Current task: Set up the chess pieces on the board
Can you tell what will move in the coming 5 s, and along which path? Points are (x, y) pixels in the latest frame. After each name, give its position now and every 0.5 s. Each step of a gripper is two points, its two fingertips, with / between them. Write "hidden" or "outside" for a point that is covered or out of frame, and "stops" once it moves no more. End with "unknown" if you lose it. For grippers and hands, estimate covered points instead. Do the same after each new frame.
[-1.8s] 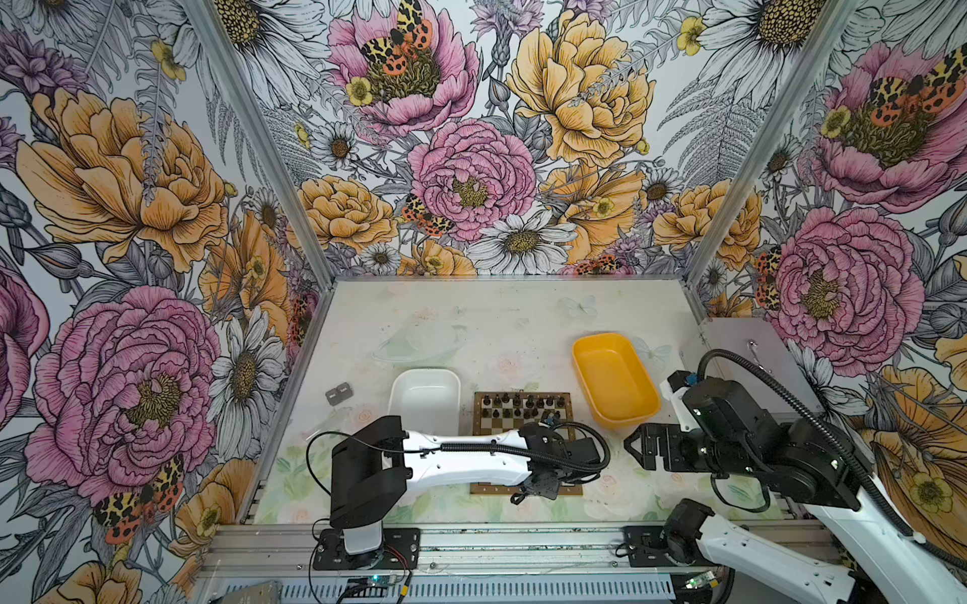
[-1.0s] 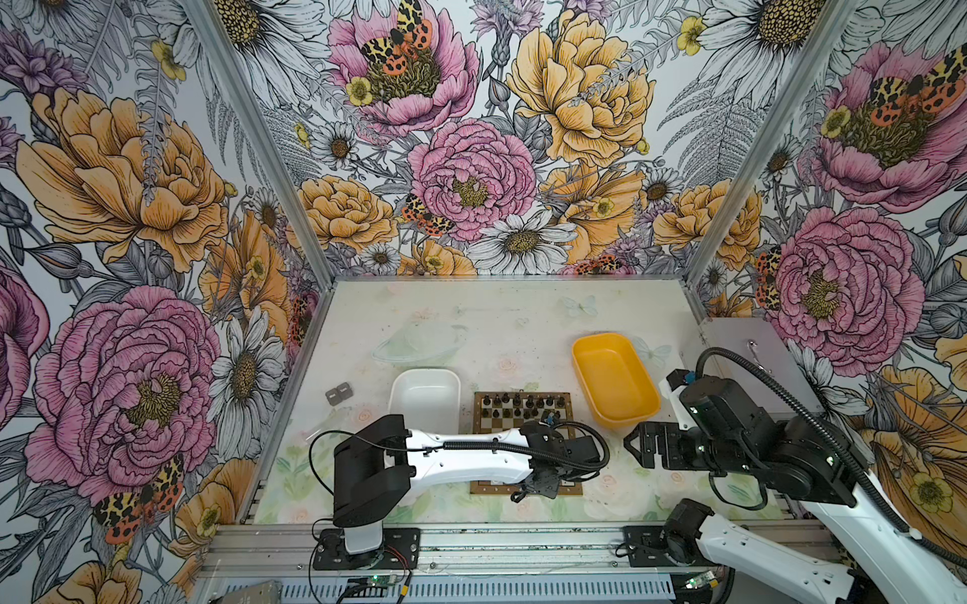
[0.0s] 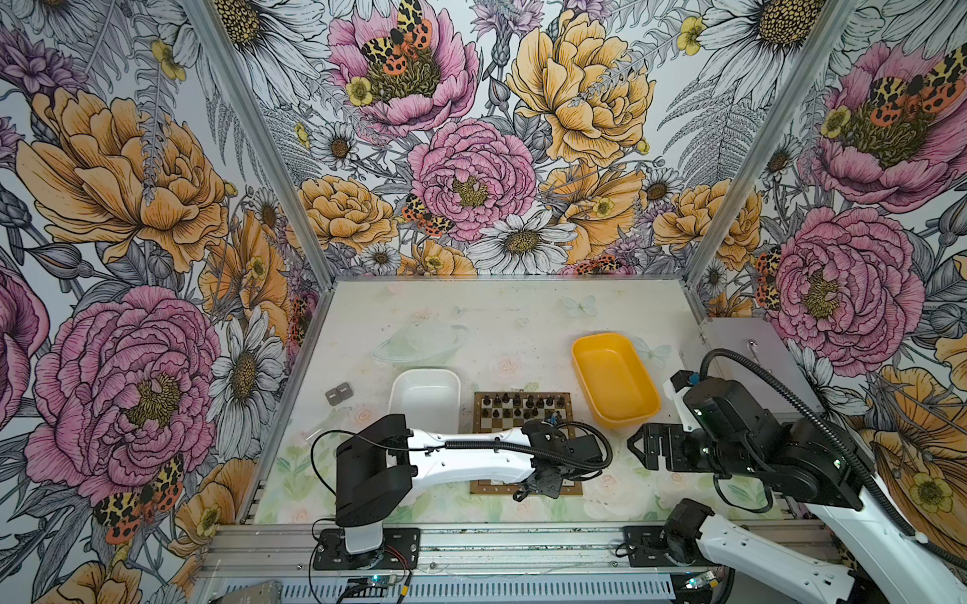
robot's left gripper: (531, 474)/(535, 475) (531, 475)/(535, 477) (527, 475)/(538, 479) (524, 472)/(536, 477) (529, 461)/(542, 466) (453, 412)/(475, 409) (392, 440)/(411, 433) (400, 439)/(416, 433) (403, 440)/(418, 433) stops
robot's right gripper: (629, 443)/(675, 444) (629, 443)/(675, 445) (630, 444)/(676, 445) (629, 443)/(676, 445) (628, 439)/(675, 440) (619, 422)/(667, 421) (581, 407)/(627, 405) (573, 400)/(618, 397) (576, 401)/(621, 398) (575, 403)/(619, 400) (561, 405)/(602, 402)

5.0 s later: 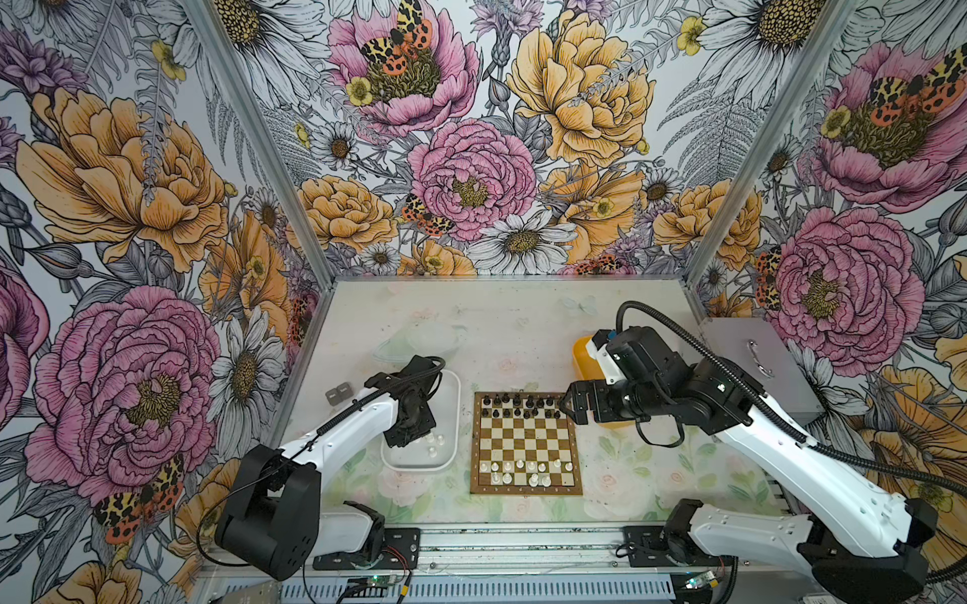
robot's left gripper: (407, 437)/(418, 432) (408, 438)/(417, 433) (410, 437)/(417, 434) (412, 434)/(417, 432) (432, 421)/(437, 419) (486, 454)/(491, 453) (515, 466)/(521, 466) (520, 478)/(526, 478) stops
robot's right gripper: (561, 405)/(602, 402) (559, 406)/(601, 402) (560, 406)/(601, 401) (560, 405)/(602, 401) (568, 408)/(609, 404) (588, 429)/(628, 423) (616, 447)/(656, 441) stops

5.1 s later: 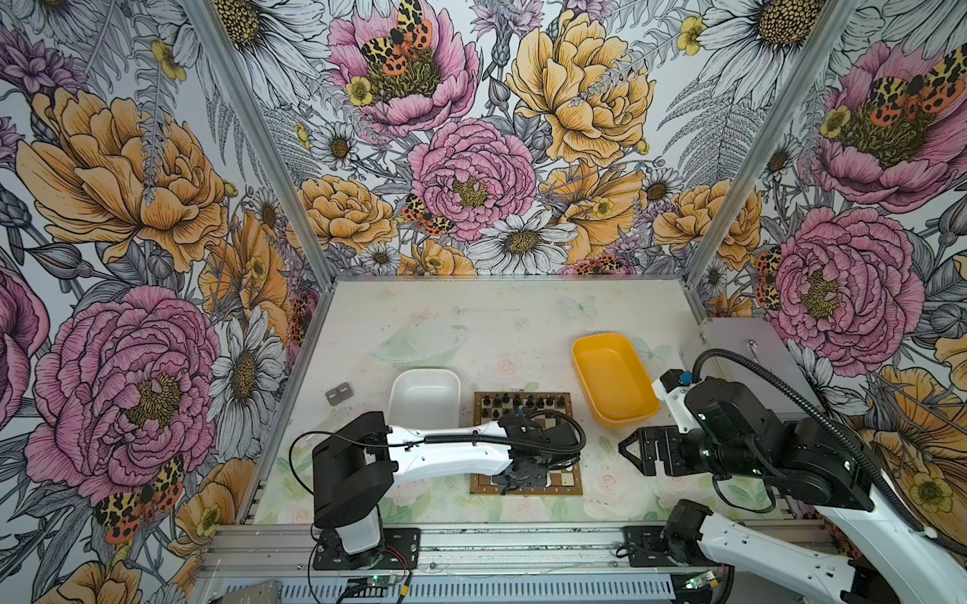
robot's left gripper: (517, 473)/(523, 473) (516, 474)/(524, 474) (514, 471)/(525, 471) (489, 437)/(504, 434) (402, 445)/(418, 436) (410, 441)/(426, 433) (421, 437)/(435, 430) stops
robot's right gripper: (619, 447)/(662, 443) (619, 447)/(662, 443) (619, 447)/(662, 443) (608, 436)/(651, 430) (565, 422)/(608, 413) (553, 413)/(595, 404) (554, 413)/(596, 403) (557, 413)/(600, 404) stops

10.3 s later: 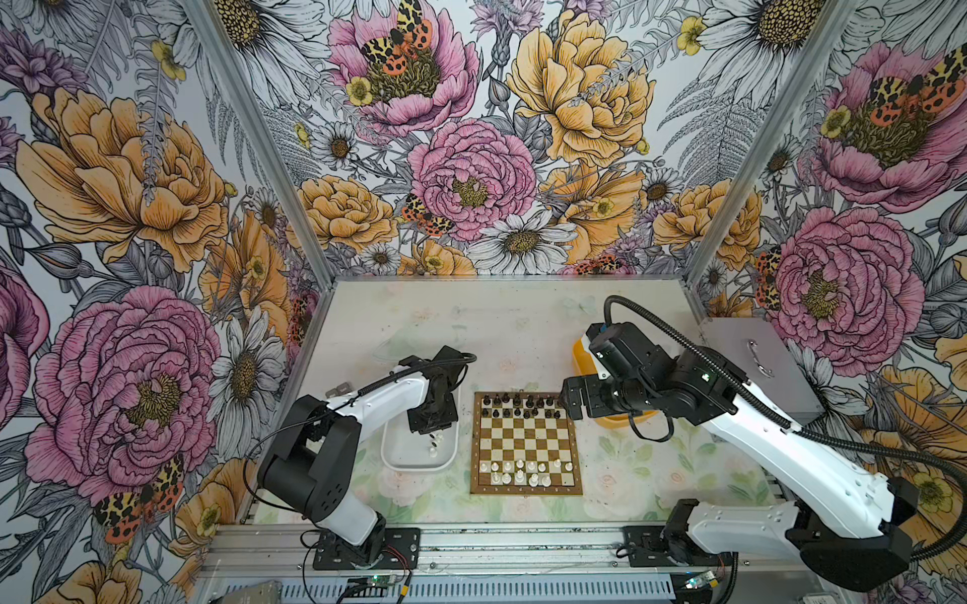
robot's left gripper: (431, 430)/(441, 427) (431, 428)/(440, 427) (432, 428)/(441, 426) (435, 428)/(438, 427) (431, 417)/(434, 416) (423, 416)/(426, 415) (413, 422)/(416, 421) (422, 418)/(426, 417) (422, 415)/(426, 412) (392, 398)/(397, 393) (412, 421)/(414, 419)
robot's right gripper: (561, 399)/(606, 392) (562, 397)/(607, 392) (564, 396)/(609, 391) (563, 396)/(609, 392) (563, 397)/(608, 392) (562, 399)/(607, 393) (571, 403)/(615, 395) (580, 409)/(625, 401) (584, 414)/(629, 405) stops

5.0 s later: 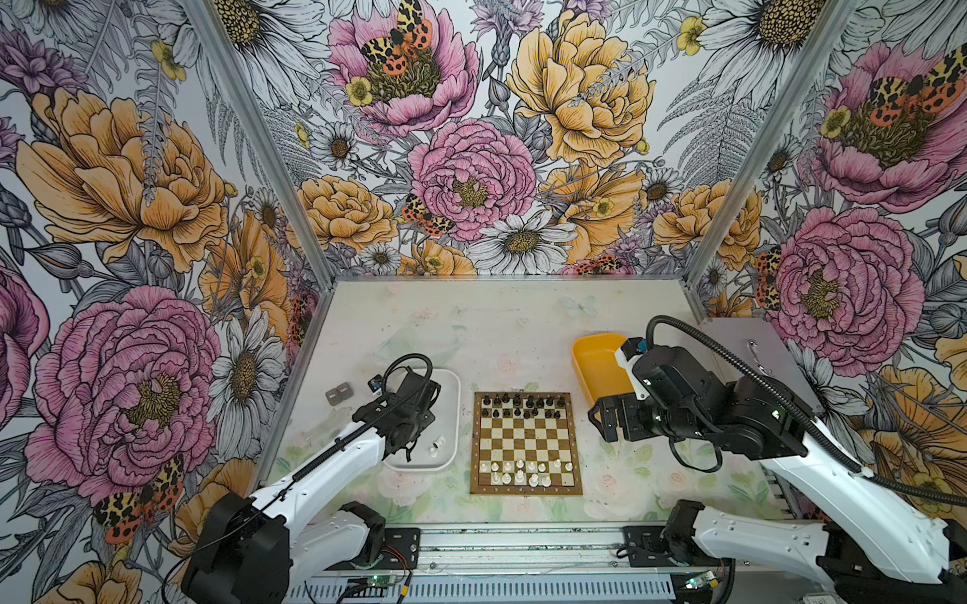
robot's left gripper: (412, 421)/(414, 419) (410, 445)/(422, 434) (421, 427)/(434, 417) (420, 415)/(433, 406) (418, 433)/(432, 425) (421, 438)/(437, 430) (428, 438)/(443, 432) (433, 436)/(446, 431) stops
robot's right gripper: (590, 415)/(636, 407) (595, 417)/(639, 409) (604, 420)/(648, 412) (608, 423)/(654, 413) (587, 398)/(633, 391) (566, 373)/(612, 371) (557, 362)/(603, 362) (558, 362)/(604, 362) (558, 362)/(604, 361) (563, 363)/(610, 363) (566, 367)/(613, 367)

